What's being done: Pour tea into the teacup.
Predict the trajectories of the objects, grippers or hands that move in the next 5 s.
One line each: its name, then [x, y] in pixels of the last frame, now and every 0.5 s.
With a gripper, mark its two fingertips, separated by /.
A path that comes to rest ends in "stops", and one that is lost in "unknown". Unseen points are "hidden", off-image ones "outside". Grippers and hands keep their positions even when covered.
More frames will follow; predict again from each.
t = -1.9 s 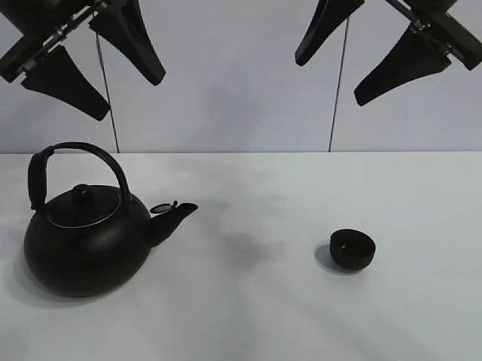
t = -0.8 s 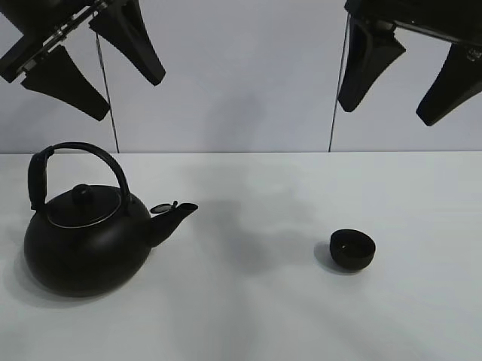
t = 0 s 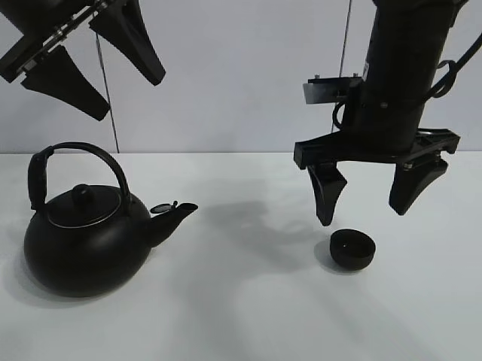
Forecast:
small black teacup: [352, 250] [352, 250] [352, 250] [352, 250] [352, 250] [352, 250] [359, 253] [357, 215] [295, 194] [257, 215] [247, 232]
right gripper: [325, 224]/[398, 213] [316, 253]/[386, 242] [313, 256]/[383, 249] [320, 254]/[385, 248] [319, 255]/[384, 249] [329, 260]/[373, 256] [334, 264]/[379, 260] [329, 224]/[377, 224] [269, 203]/[316, 204] [232, 223]/[278, 224] [223, 240]/[269, 243]

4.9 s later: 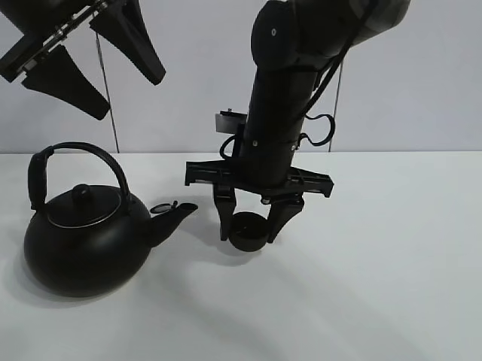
small black teacup: [248, 232] [245, 236] [242, 241] stops
left gripper: [104, 115]/[160, 79] [104, 115]/[160, 79] [104, 115]/[160, 79] [104, 115]/[160, 79] [104, 115]/[160, 79] [104, 115]/[160, 79] [104, 115]/[160, 79] [104, 115]/[160, 79] [105, 112]/[161, 77] [107, 107]/[162, 73] [109, 102]/[163, 69]
right gripper: [224, 240]/[270, 242] [221, 243]/[266, 247] [217, 247]/[263, 251] [208, 233]/[272, 240] [251, 174]/[315, 182] [294, 104]/[362, 111] [313, 84]/[387, 97] [323, 109]/[400, 126] [329, 125]/[408, 142] [325, 121]/[403, 139] [321, 117]/[399, 137]

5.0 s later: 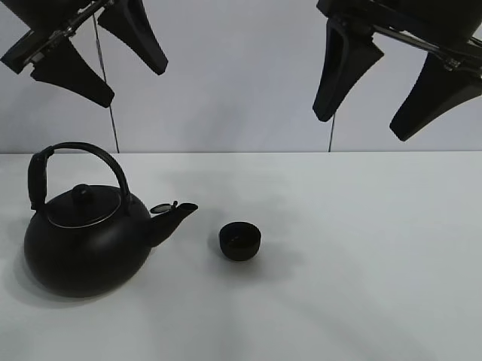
left gripper: [109, 102]/[163, 69] outside outside outside [0, 143]/[8, 119] outside outside outside [19, 165]/[43, 136] [28, 199]/[51, 168] [37, 233]/[58, 200]
right gripper: [322, 117]/[399, 137] [319, 115]/[397, 135] [317, 112]/[394, 132] [315, 109]/[391, 128] [312, 105]/[388, 125] stops

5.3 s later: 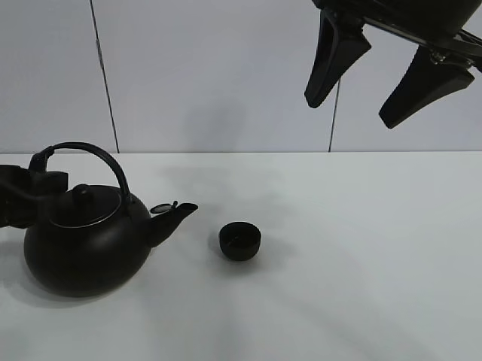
black teapot: [93, 232] [93, 232] [93, 232] [92, 231] [92, 231] [105, 220] [127, 201] [147, 192] [135, 201] [140, 199] [141, 196]
left gripper: [41, 214]/[67, 182] [57, 196]/[68, 166] [56, 202]/[62, 174] [56, 202]/[56, 175] [55, 197]/[57, 172] [69, 184]/[73, 158] [91, 166]/[97, 139] [118, 156]/[116, 133] [113, 164]/[107, 141] [115, 159]/[109, 139] [116, 153]/[107, 138]

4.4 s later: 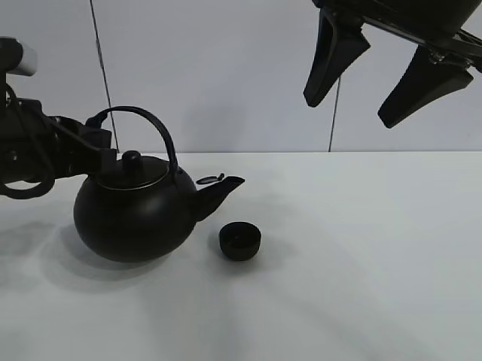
black teapot: [140, 199] [141, 197] [141, 194] [142, 193] [145, 200] [141, 201] [140, 205] [137, 208] [134, 208] [136, 199] [140, 198]
left gripper: [114, 160]/[110, 139] [115, 154]/[108, 138] [116, 148]/[105, 137] [118, 147]/[106, 137] [124, 162]/[120, 140] [126, 163]/[119, 140] [125, 167]/[118, 143] [124, 173]/[118, 147] [121, 173]/[114, 148] [122, 165]/[115, 140] [127, 165]/[121, 137]

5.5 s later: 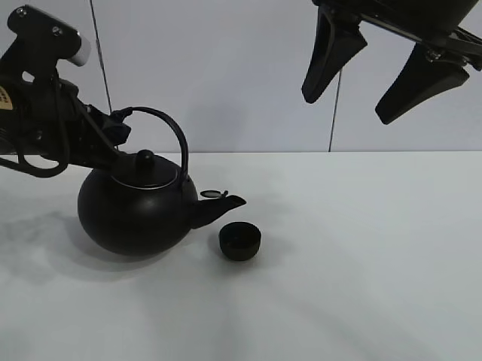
black teapot: [144, 196] [142, 196] [140, 196] [139, 196] [137, 197] [135, 197] [135, 198] [135, 199] [135, 199] [145, 194] [154, 186]
left gripper: [132, 165]/[128, 135] [131, 166]/[129, 134] [131, 166]/[130, 134] [130, 166]/[130, 133] [122, 169]/[130, 134] [115, 171]/[130, 134] [113, 171]/[130, 135] [112, 171]/[130, 135] [112, 171]/[130, 135] [132, 159]/[130, 134] [138, 144]/[132, 126]

